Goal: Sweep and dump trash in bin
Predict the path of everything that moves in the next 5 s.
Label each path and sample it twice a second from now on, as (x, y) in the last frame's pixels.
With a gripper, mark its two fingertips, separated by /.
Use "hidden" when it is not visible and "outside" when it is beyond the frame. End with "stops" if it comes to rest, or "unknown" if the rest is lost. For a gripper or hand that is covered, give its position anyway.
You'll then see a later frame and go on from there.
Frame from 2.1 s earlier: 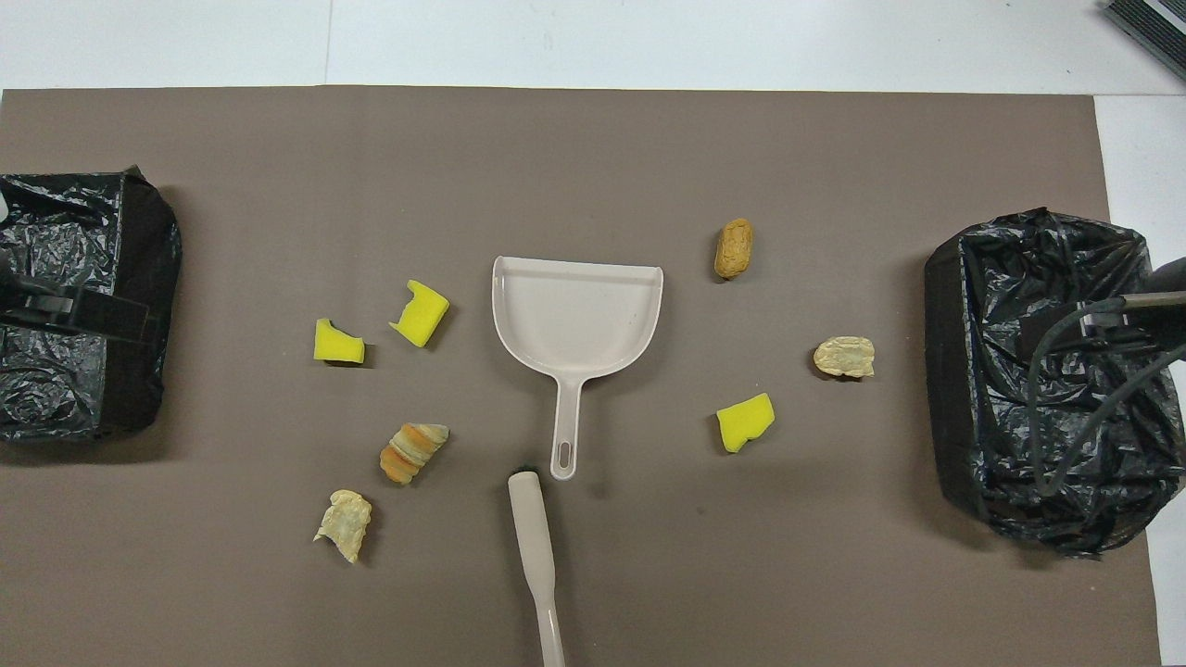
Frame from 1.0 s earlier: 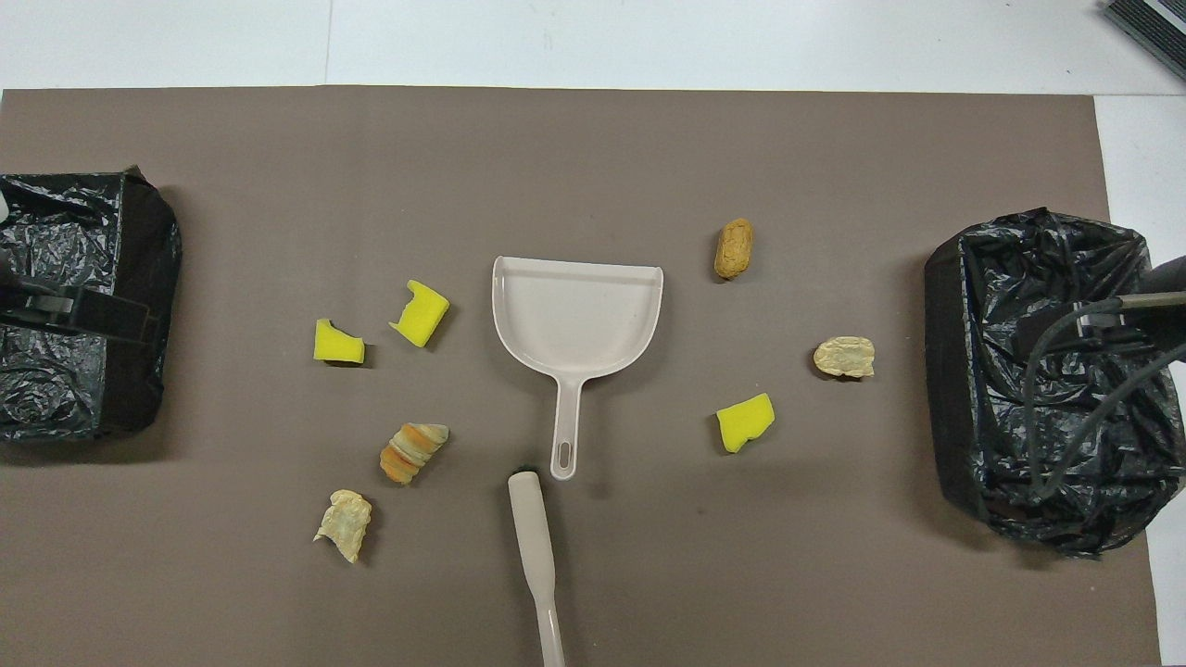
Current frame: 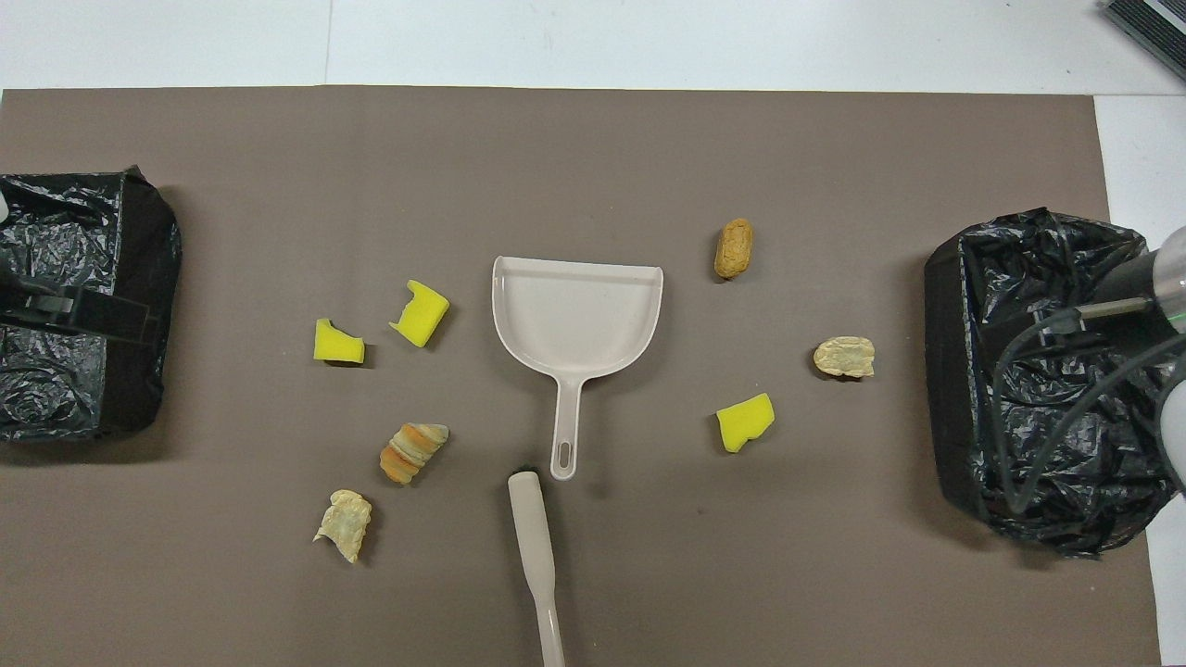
beige dustpan: (576, 348) (576, 348) (576, 348) (576, 348) (577, 338) (579, 320) (640, 293) (685, 340) (678, 371) (659, 374) (632, 375)
beige hand brush: (537, 574) (537, 574) (537, 574) (537, 574) (537, 574) (537, 574) (537, 574) (537, 574) (539, 574) (523, 554) (410, 452)
robot's left gripper: (144, 328)/(42, 314) (144, 328)/(42, 314) (144, 328)/(42, 314) (166, 331)/(64, 314) (256, 442)/(160, 413) (459, 574)/(371, 552) (547, 628)/(468, 617) (574, 645)/(502, 640) (565, 649)/(522, 647) (540, 625)/(520, 624) (416, 511)/(395, 509)
robot's right gripper: (935, 327)/(848, 336) (747, 323)/(664, 315) (627, 366)/(551, 358) (603, 412)/(533, 412) (591, 427)/(562, 428) (619, 390)/(596, 394) (725, 359)/(706, 374) (788, 352)/(780, 374) (783, 370)/(780, 394) (761, 366)/(759, 390) (728, 366)/(726, 389)

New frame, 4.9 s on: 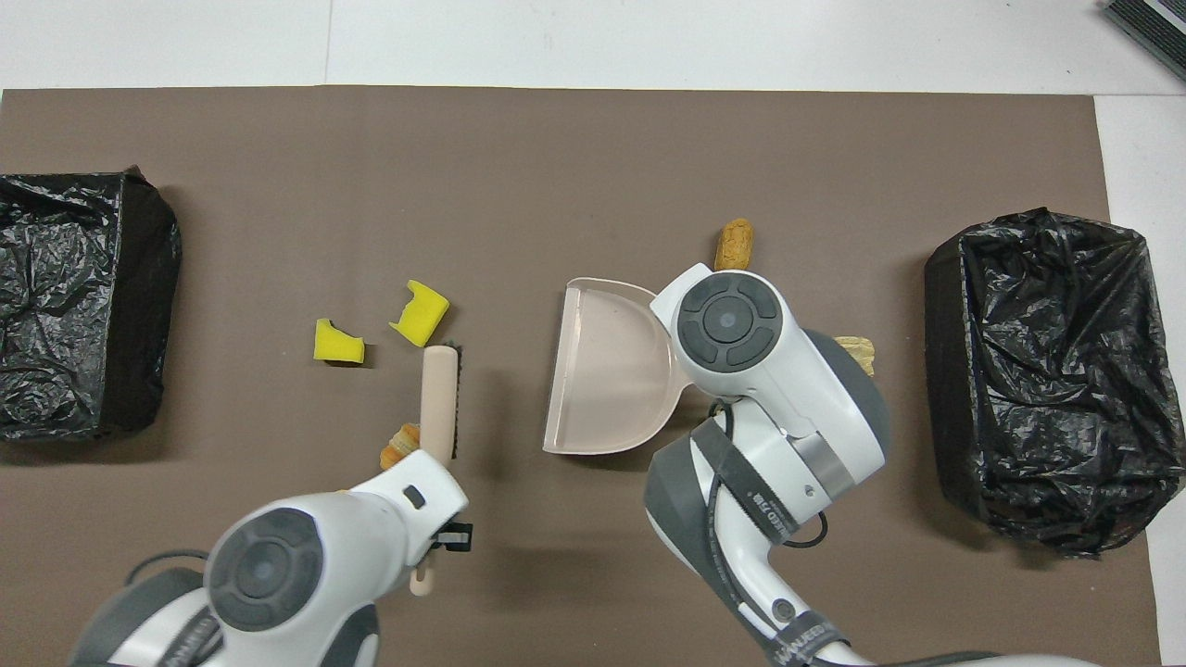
beige dustpan: (639, 371) (602, 396) (602, 395) (602, 395) (603, 393) (599, 401) (584, 428) (579, 440) stops
beige hand brush: (434, 467) (305, 385) (292, 358) (411, 372) (504, 425) (451, 459) (284, 539) (266, 573) (284, 559) (296, 551) (351, 519)
small yellow sponge piece: (337, 343) (337, 343) (347, 345) (449, 374) (518, 435) (512, 446) (489, 464) stops
notched yellow sponge piece: (421, 313) (421, 313) (425, 314) (472, 332) (557, 392) (571, 407) (557, 430) (554, 440) stops
pale jagged bread piece: hidden (343, 524) (343, 524) (343, 524) hidden hidden (343, 524) (343, 524) (343, 524) (348, 521) (384, 508)
robot's left gripper: (442, 526)/(420, 525) (268, 424)/(247, 424) (300, 402)/(280, 401) (398, 424)/(380, 418) (508, 493)/(489, 486) (421, 510)/(397, 509) (294, 612)/(270, 620) (311, 610)/(290, 622) (321, 599)/(301, 612) (325, 595)/(305, 608) (402, 552)/(382, 561)
robot's right gripper: (740, 362)/(737, 386) (694, 376)/(694, 399) (695, 375)/(695, 399) (695, 375)/(695, 399) (696, 376)/(696, 399) (683, 373)/(684, 397) (670, 385)/(675, 407) (667, 393)/(672, 415) stops

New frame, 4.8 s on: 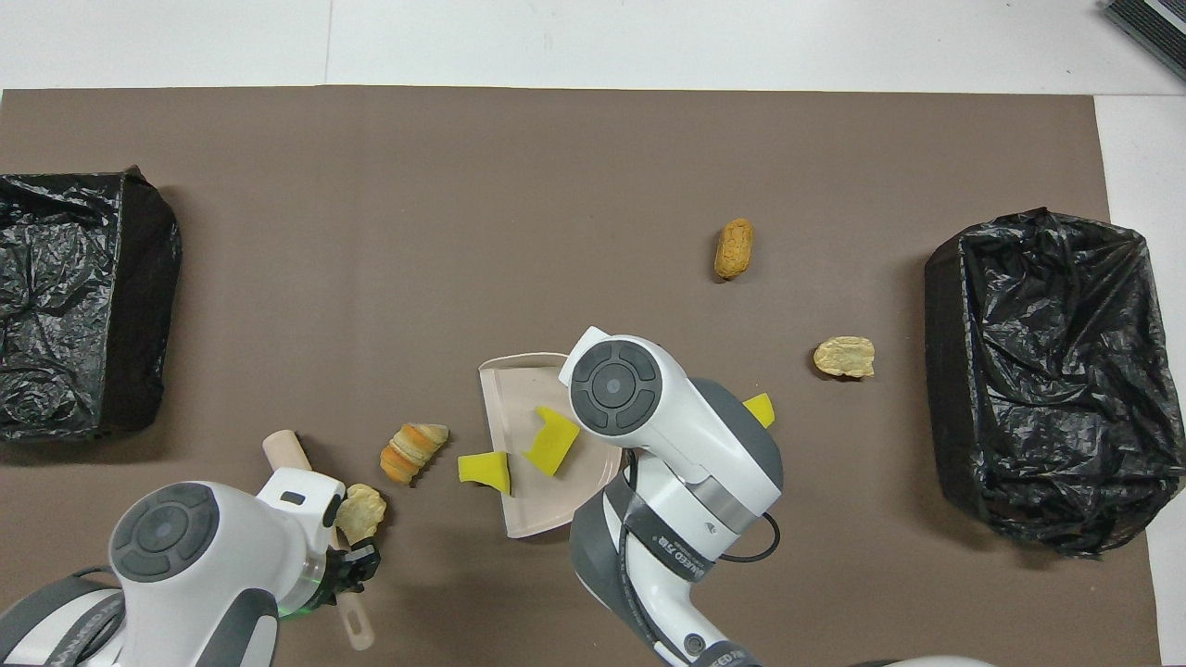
beige hand brush: (319, 537) (423, 478) (442, 471) (486, 489) (395, 514) (363, 530) (390, 503) (497, 483) (528, 475) (432, 529) (398, 555)
small yellow sponge piece: (486, 472) (491, 474) (493, 473) hidden (503, 486) (506, 487) (502, 485) hidden hidden (534, 500) (534, 500)
orange striped bread piece: (413, 450) (455, 423) (468, 417) (527, 422) (516, 427) (521, 430) (521, 430) (531, 419) (546, 408) stops
pale jagged bread piece: (359, 515) (439, 492) hidden hidden (435, 498) (436, 498) (437, 498) hidden hidden (452, 491) (453, 490)
robot's left gripper: (373, 571)/(352, 581) (451, 524)/(431, 531) (512, 532)/(491, 534) (511, 542)/(489, 545) (406, 574)/(383, 579) (401, 562)/(381, 570) (465, 525)/(447, 534) (547, 528)/(529, 536) (528, 525)/(507, 530) (446, 584)/(424, 590) (420, 607)/(399, 614)
robot's right gripper: (667, 395)/(672, 418) (667, 395)/(672, 418) (671, 397)/(676, 420) (671, 398)/(676, 421) (672, 398)/(676, 421) (675, 403)/(680, 426) (674, 408)/(678, 431) stops

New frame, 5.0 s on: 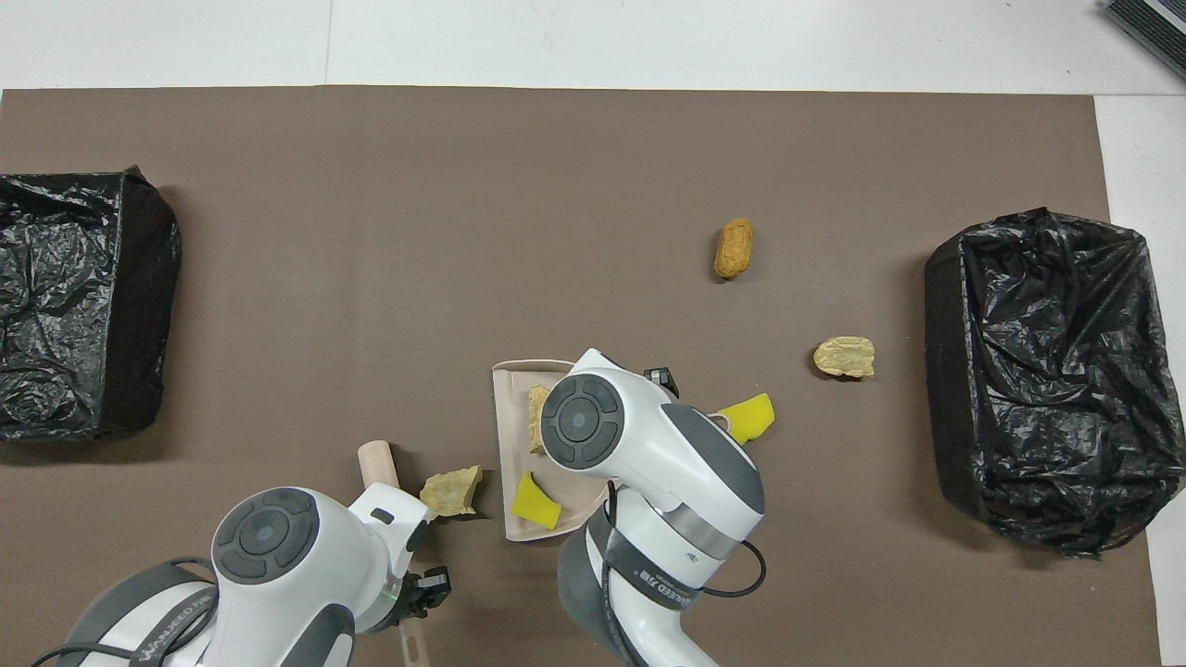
beige dustpan: (584, 445) (584, 445) (584, 445) (584, 445) (589, 441) (635, 387) (763, 331) (900, 323) (1109, 346) (1147, 373) (1170, 384)
beige hand brush: (397, 556) (467, 518) (539, 506) (517, 519) (481, 519) (475, 536) (547, 603) (559, 608) (556, 604) stops
small yellow sponge piece: (534, 500) (541, 498) (578, 498) (569, 498) (572, 493) (618, 448) (744, 397) (876, 389) (1086, 413) (1104, 424) (1063, 433)
notched yellow sponge piece: hidden hidden hidden hidden hidden (657, 374) (789, 313) (922, 306) (1146, 338) (1137, 354) (1075, 352)
orange striped bread piece: (547, 417) (547, 417) hidden hidden hidden (629, 344) (752, 286) (881, 277) (1099, 303) (1082, 323) (1027, 364)
pale jagged bread piece: (452, 491) (503, 459) hidden (550, 450) (552, 446) (601, 392) (726, 340) (856, 332) (1066, 357) (1060, 375) (1018, 327)
robot's left gripper: (420, 607)/(399, 615) (496, 565)/(477, 572) (572, 555)/(553, 561) (540, 569)/(520, 576) (499, 573)/(478, 580) (501, 598)/(479, 603) outside outside outside (591, 642)/(522, 643) (425, 500)/(340, 484)
robot's right gripper: (678, 416)/(680, 439) (678, 416)/(680, 439) (678, 416)/(681, 439) (678, 416)/(681, 439) (688, 409)/(691, 432) (758, 371)/(758, 397) (889, 315)/(890, 344) (1092, 305)/(1093, 334) outside outside outside

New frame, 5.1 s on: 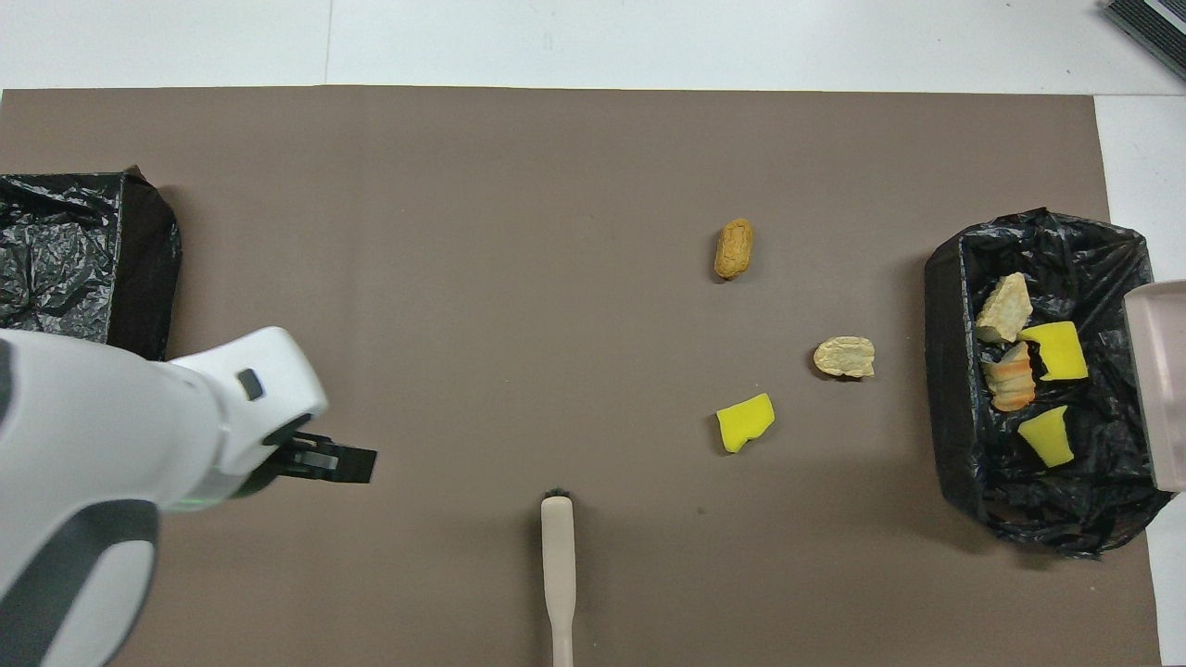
beige dustpan: (1177, 385) (1150, 364) (896, 283) (731, 270) (619, 273) (561, 284) stops
robot's left gripper: (357, 460)/(267, 443) (154, 393)/(49, 367) (124, 342)/(17, 320) (116, 340)/(8, 317) (120, 342)/(13, 319) (123, 343)/(16, 320) (123, 343)/(16, 320) (120, 341)/(12, 319) (139, 295)/(30, 272) (375, 260)/(287, 242) (547, 311)/(474, 301)
robot's right gripper: outside outside (988, 346)/(970, 366) (769, 368)/(745, 378) (614, 366)/(591, 368) (569, 371)/(547, 370) (591, 365)/(527, 359) (612, 424)/(536, 418) (603, 586)/(526, 583) (601, 654)/(539, 651) (577, 658)/(558, 656)

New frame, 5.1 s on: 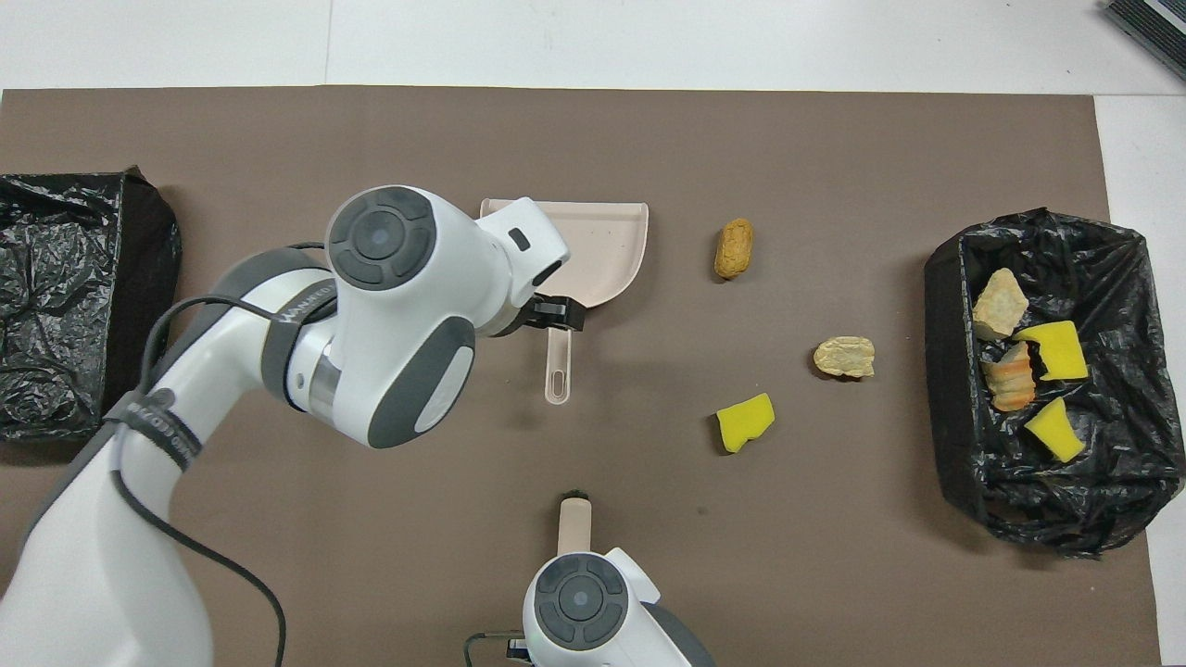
beige dustpan: (563, 287) (563, 287) (558, 286) (544, 296) (545, 343) (550, 400) (547, 432) (545, 437) (544, 448) (543, 465) (542, 473)
beige hand brush: (573, 600) (643, 584) (746, 521) (898, 403) (859, 396) (798, 417) (715, 444) (637, 462) (662, 485) (736, 514) (692, 540)
pale oval bread piece: (845, 358) (845, 358) (845, 358) (845, 358) (814, 364) (754, 377) (673, 389) (596, 393) (576, 406) (581, 425) (585, 433)
yellow sponge wedge: (745, 422) (745, 422) (745, 422) (745, 422) (745, 422) (730, 432) (678, 457) hidden hidden (650, 459) (610, 484)
robot's left gripper: (561, 319)/(489, 309) (581, 349)/(525, 340) (558, 350)/(536, 346) (502, 366)/(483, 352) (471, 394)/(459, 374) (472, 446)/(465, 423) (465, 471)/(460, 447) (462, 472)/(457, 448) (459, 474)/(455, 449) (451, 487)/(449, 462) (456, 500)/(454, 474)
robot's right gripper: (578, 658)/(558, 657) (650, 637)/(629, 633) (813, 539)/(791, 537) (932, 438)/(911, 440) (899, 419)/(880, 422) (809, 454)/(791, 456) (729, 478)/(711, 477) (632, 505)/(615, 503) (644, 502)/(626, 498) (767, 539)/(748, 538) (711, 579)/(692, 580)

